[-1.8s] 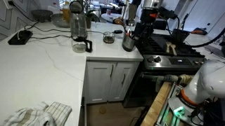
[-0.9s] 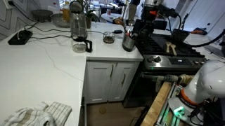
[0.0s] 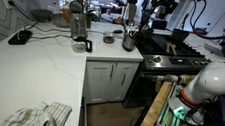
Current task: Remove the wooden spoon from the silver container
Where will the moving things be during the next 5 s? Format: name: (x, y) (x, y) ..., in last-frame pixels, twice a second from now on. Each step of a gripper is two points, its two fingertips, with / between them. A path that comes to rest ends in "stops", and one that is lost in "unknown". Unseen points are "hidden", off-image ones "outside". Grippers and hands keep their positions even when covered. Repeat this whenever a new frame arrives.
light wooden spoon: (137, 32) (137, 32) (137, 32) (137, 32) (137, 32) (137, 32) (137, 32) (137, 32) (137, 32) (137, 30) (138, 27)
black slotted spoon: (140, 27) (140, 27) (140, 27) (140, 27) (140, 27) (140, 27) (140, 27) (140, 27) (140, 27) (138, 26) (133, 25)
gripper: (161, 19)/(150, 15) (165, 15)/(155, 10) (165, 15)/(155, 10) (168, 12)/(159, 5) (168, 13)/(160, 6) (163, 16)/(156, 8) (154, 19)/(149, 13) (149, 21)/(146, 18) (148, 23)/(146, 21) (147, 23)/(146, 23) (147, 21)/(146, 20)

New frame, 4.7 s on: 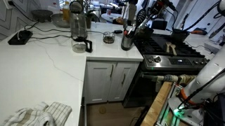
light wooden spoon: (137, 29) (139, 25) (140, 22) (143, 18) (143, 17) (145, 15) (151, 15) (159, 24) (156, 36) (146, 37) (141, 40)
black slotted spoon: (136, 26) (131, 24) (125, 23) stops
gripper: (146, 23)/(146, 22) (148, 19)/(147, 18) (149, 16)/(148, 15) (151, 12)/(150, 12) (152, 12)/(151, 11) (156, 7)/(155, 7) (166, 4)/(166, 3) (176, 16)/(175, 15) (168, 29)/(167, 29) (156, 32)/(156, 31) (153, 33)/(153, 33)

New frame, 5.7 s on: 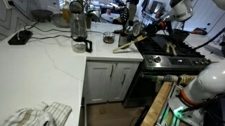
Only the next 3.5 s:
light wooden spoon: (131, 43) (125, 45) (123, 48) (123, 50) (123, 51) (123, 53) stops
gripper: (144, 38)/(143, 38) (138, 41)/(138, 41) (136, 45)/(136, 45) (137, 49)/(135, 46) (139, 52)/(135, 46) (144, 47)/(140, 41) (154, 41)/(148, 37) (163, 38)/(157, 34)

